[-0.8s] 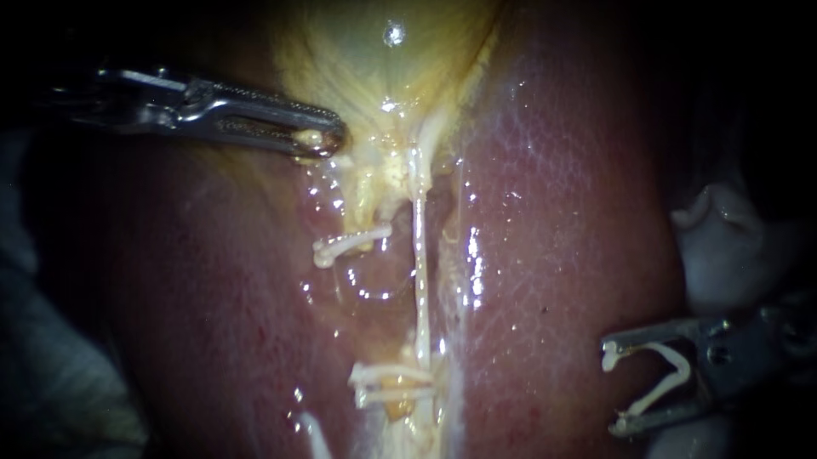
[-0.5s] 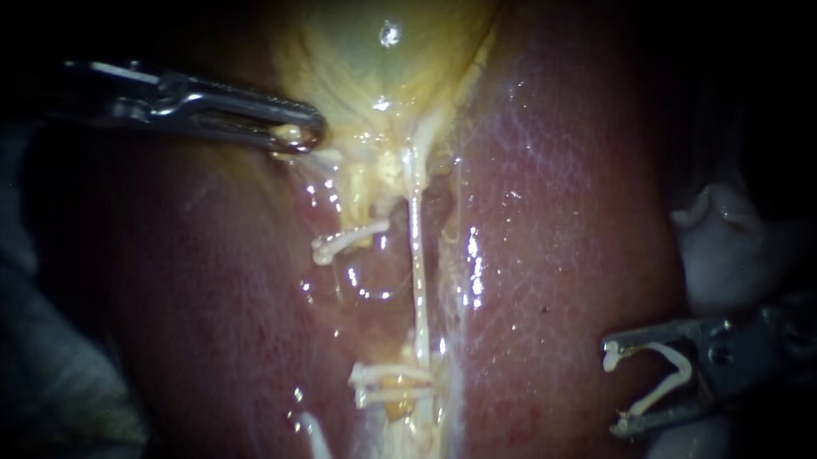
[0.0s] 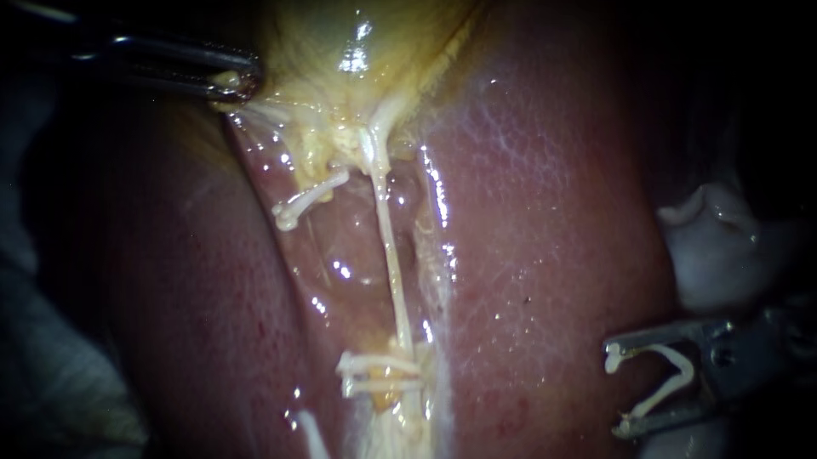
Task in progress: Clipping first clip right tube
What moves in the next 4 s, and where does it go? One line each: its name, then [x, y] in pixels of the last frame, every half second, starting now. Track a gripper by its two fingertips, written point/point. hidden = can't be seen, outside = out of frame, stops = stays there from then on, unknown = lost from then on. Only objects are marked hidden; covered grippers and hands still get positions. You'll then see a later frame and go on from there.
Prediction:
white surgical clip: [652, 384] [583, 375] [513, 356] [479, 307] [461, 286] [430, 292] [402, 304] [391, 335] [391, 342]
right gripper: [606, 343]/[615, 433] [535, 334]/[544, 426] [462, 316]/[472, 405] [433, 277]/[439, 348] [420, 260]/[420, 323] [390, 265]/[387, 329] [364, 276]/[357, 342] [351, 308]/[344, 374] [345, 330]/[341, 365]

